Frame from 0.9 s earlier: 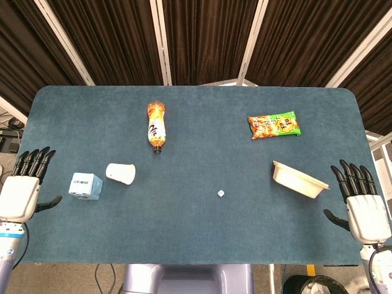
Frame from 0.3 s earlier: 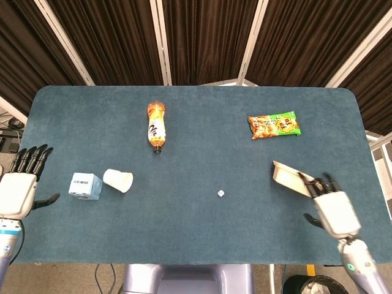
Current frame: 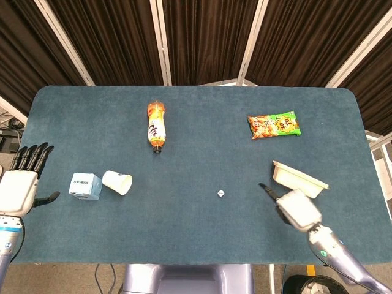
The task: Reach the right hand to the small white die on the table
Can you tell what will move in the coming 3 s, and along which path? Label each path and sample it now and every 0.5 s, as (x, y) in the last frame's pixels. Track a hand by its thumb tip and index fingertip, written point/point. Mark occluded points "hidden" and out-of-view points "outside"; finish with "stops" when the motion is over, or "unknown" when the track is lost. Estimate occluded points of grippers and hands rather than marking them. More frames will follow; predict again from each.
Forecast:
right robot hand: (277, 207)/(259, 184) (251, 207)/(234, 188) (238, 207)/(220, 191) (238, 208)/(220, 192) (237, 209)/(219, 193) (240, 214)/(222, 198) (245, 215)/(227, 198)

